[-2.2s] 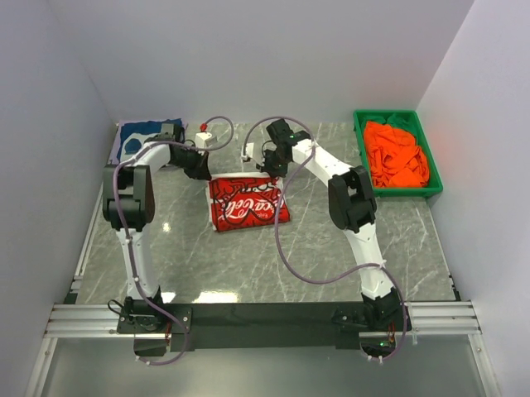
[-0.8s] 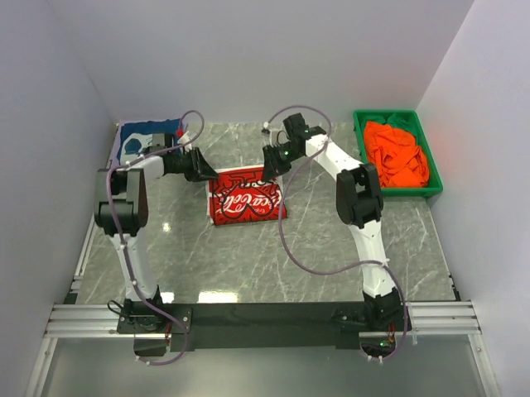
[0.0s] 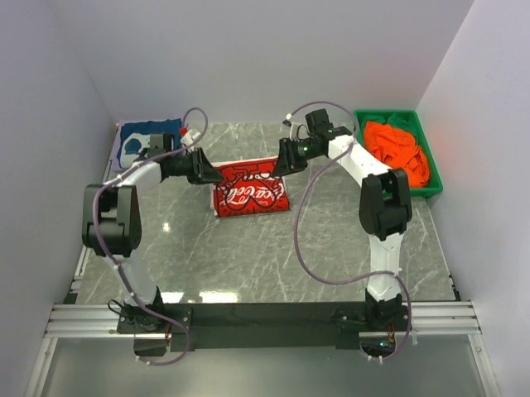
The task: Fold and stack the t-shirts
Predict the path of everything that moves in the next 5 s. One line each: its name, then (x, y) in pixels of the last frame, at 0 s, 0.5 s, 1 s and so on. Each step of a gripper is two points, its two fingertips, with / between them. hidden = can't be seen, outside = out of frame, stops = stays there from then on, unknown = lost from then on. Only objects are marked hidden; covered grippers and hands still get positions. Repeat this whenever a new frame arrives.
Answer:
robot's left gripper: (222, 181)/(224, 179) (226, 207)/(228, 204) (231, 211)/(233, 210) (221, 220)/(223, 218) (224, 165)/(226, 164) (222, 169)/(225, 167) (172, 126)/(189, 124) (115, 144)/(135, 130) (126, 167)/(145, 151) (150, 186)/(165, 171) (186, 200)/(197, 184)
robot's right gripper: (271, 176)/(277, 175) (271, 204)/(277, 206) (265, 202)/(270, 202) (275, 215)/(279, 217) (265, 160)/(270, 160) (277, 161)/(281, 163) (278, 151)/(286, 148) (218, 208)/(222, 200) (218, 220)/(221, 213) (221, 217)/(221, 217) (224, 199)/(224, 199)

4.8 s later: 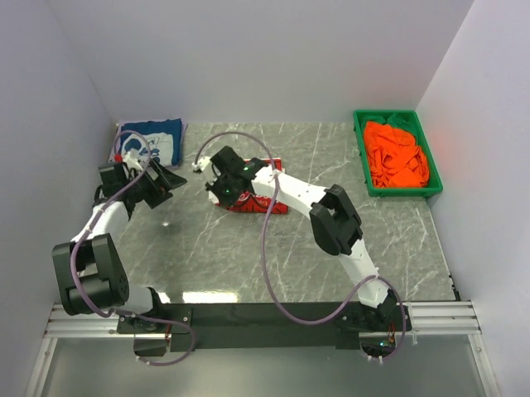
red Coca-Cola t-shirt: (249, 186) (252, 188) (252, 188) (242, 175) (230, 158) (214, 141) (184, 128) (186, 124) (180, 113) (164, 120) (153, 138)
robot's left gripper: (172, 194)/(185, 180) (206, 201)/(215, 182) (224, 190)/(229, 170) (228, 185)/(233, 171) (225, 166)/(226, 164) (197, 126)/(198, 126) (177, 114)/(179, 114) (178, 110)/(179, 109) (170, 98)/(172, 97) (153, 105)/(154, 104) (136, 125)/(138, 124)
robot's right gripper: (222, 204)/(222, 204) (224, 199)/(224, 199) (223, 199)/(223, 199) (221, 194)/(221, 194) (231, 193)/(239, 186) (261, 178)/(272, 170) stops

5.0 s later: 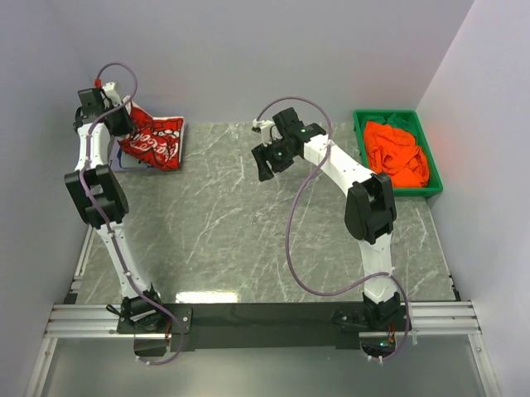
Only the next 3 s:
robot's left gripper: (134, 127)/(136, 127) (114, 133)/(125, 132) (99, 125)/(110, 124) (113, 157)/(117, 156) (100, 168)/(125, 162) (126, 121)/(158, 125) (187, 193)/(212, 198)
robot's right gripper: (259, 180)/(271, 171) (261, 181)/(273, 171) (266, 190)/(279, 180) (271, 190)/(284, 181) (284, 186)/(301, 172) (324, 159)/(352, 146) (332, 223)/(357, 215)

